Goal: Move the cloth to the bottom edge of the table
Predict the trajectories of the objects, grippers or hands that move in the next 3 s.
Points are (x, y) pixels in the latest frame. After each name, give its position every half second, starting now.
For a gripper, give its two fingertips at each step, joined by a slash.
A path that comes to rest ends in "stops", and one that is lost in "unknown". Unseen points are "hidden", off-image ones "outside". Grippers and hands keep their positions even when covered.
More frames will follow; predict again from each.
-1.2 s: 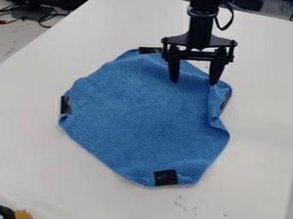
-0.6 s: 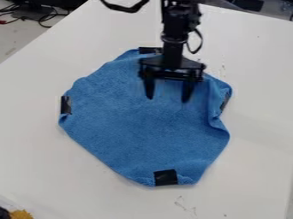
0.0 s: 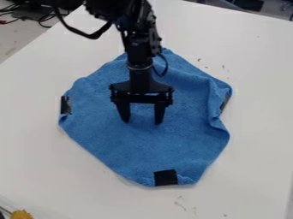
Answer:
blue cloth: (146, 116) (145, 118) (126, 133) (107, 144) (99, 148) (94, 150) (94, 150)
black robot gripper: (126, 122)/(158, 124) (123, 125)/(154, 128) (98, 144)/(130, 146) (75, 158)/(109, 158) (66, 159)/(100, 161) (63, 158)/(97, 163) (70, 123)/(107, 130)

